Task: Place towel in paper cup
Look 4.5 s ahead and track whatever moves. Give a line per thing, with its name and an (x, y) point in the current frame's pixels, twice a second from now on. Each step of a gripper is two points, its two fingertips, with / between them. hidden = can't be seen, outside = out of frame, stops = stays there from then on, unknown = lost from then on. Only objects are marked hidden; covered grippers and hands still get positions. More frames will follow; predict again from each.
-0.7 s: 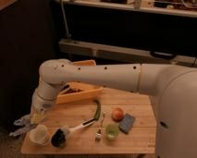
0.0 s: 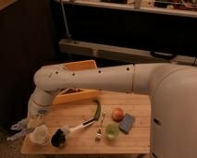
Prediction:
light blue-grey towel: (23, 130) (25, 131) (28, 133) (29, 135) (29, 136) (29, 136) (29, 136) (30, 136) stops
robot's right gripper: (28, 127)/(28, 125) (28, 128)/(28, 127) (30, 130)/(30, 128) (31, 134)/(30, 132) (31, 137)/(31, 135) (32, 139)/(32, 138) (33, 144)/(32, 131) (34, 147)/(33, 124) (34, 145)/(33, 122) (43, 132)/(44, 111)

